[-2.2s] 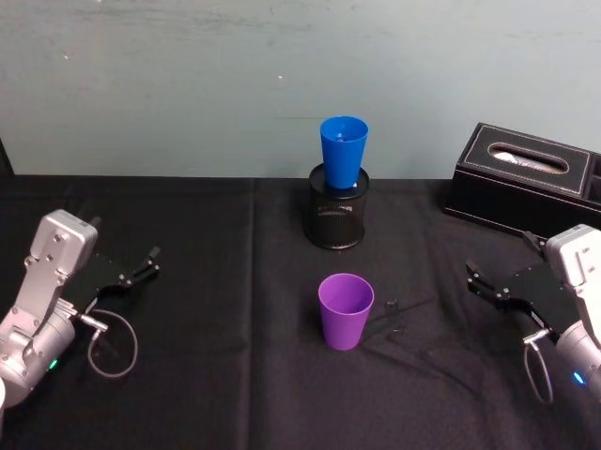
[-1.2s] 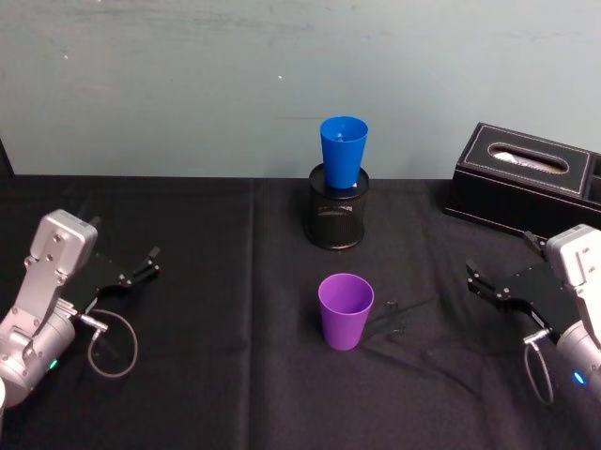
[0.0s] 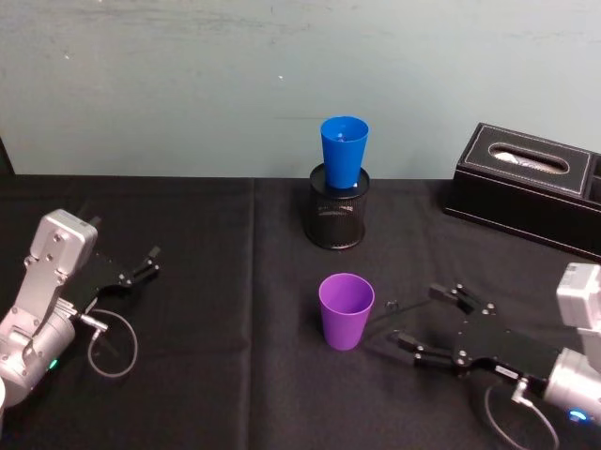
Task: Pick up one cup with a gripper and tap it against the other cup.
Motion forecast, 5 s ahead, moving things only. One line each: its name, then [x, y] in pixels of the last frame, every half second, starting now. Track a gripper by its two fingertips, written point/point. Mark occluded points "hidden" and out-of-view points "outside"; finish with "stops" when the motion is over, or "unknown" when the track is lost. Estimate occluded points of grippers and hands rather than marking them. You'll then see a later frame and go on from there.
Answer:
robot's right gripper: [401, 342]/[431, 294] [365, 348]/[393, 301] [344, 339]/[372, 295] [326, 331]/[355, 289] [326, 327]/[356, 286] [328, 322]/[351, 290] stops

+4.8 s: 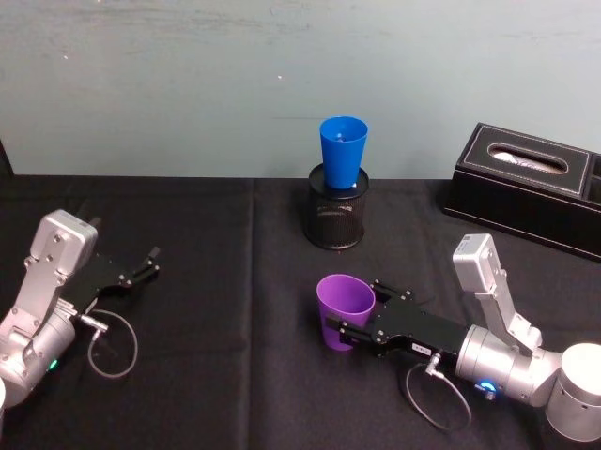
purple plastic cup: [344, 310] [336, 302] [338, 277] [342, 259] [343, 256] [343, 256] [343, 256] [343, 256] [343, 256] [350, 239] [356, 209]
robot's right gripper: [328, 321]/[350, 291] [325, 319]/[346, 288] [322, 287]/[343, 252] [326, 265]/[348, 232] [326, 265]/[348, 232] [326, 266]/[348, 232] [326, 266]/[348, 232] [326, 266]/[348, 232] [326, 266]/[348, 232] [330, 251]/[353, 219] [337, 214]/[363, 189]

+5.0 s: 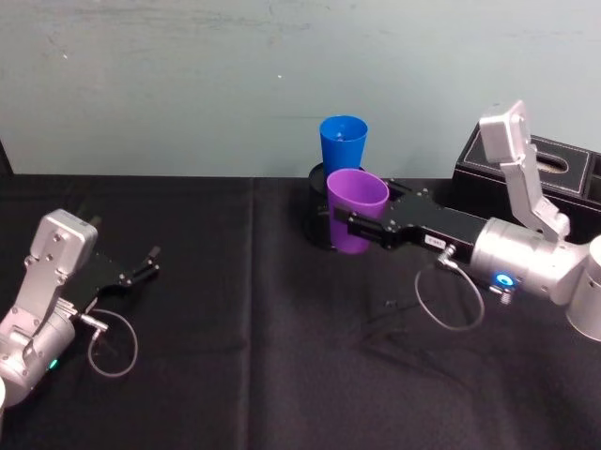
purple plastic cup: [356, 209] [344, 188] [346, 171] [344, 161] [342, 156] stops
robot's right gripper: [337, 214]/[363, 189] [326, 194]/[353, 172] [328, 175]/[355, 154] [325, 164]/[353, 144] [324, 159]/[352, 139] [323, 152]/[350, 132] stops

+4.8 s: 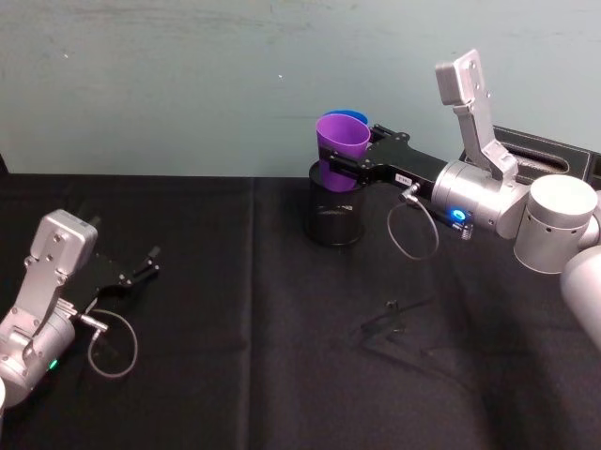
purple plastic cup: [341, 151] [341, 151] [337, 154] [348, 177] [359, 203] [366, 233] [365, 249] stops
robot's right gripper: [323, 153]/[351, 134] [323, 153]/[351, 134] [320, 156]/[347, 136] [331, 176]/[356, 155] [344, 207]/[365, 180] [351, 244]/[371, 213] [349, 261]/[368, 227] stops

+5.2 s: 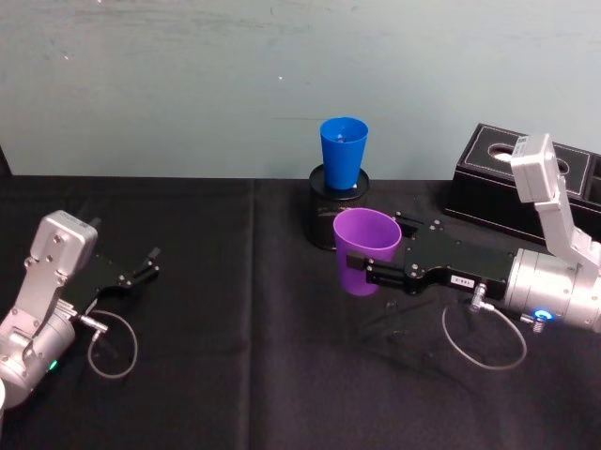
purple plastic cup: [365, 249] [358, 269] [356, 290] [352, 307] [350, 318] stops
robot's right gripper: [350, 259]/[369, 226] [344, 277]/[363, 244] [340, 310]/[358, 275] [338, 327]/[355, 292] [337, 333]/[353, 299] [337, 333]/[353, 298] [337, 333]/[353, 298] [337, 333]/[353, 298] [337, 333]/[353, 298] [336, 336]/[355, 295] [335, 331]/[358, 283]

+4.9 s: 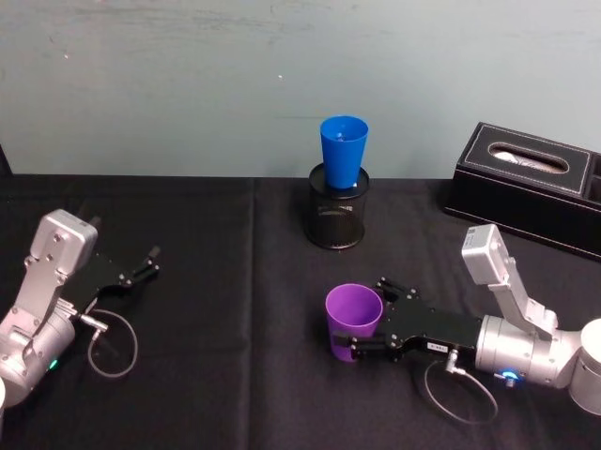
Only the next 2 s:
robot's right gripper: [336, 339]/[358, 291] [352, 274]/[385, 227] [414, 244]/[463, 217] [415, 248]/[464, 222] [416, 248]/[465, 222]

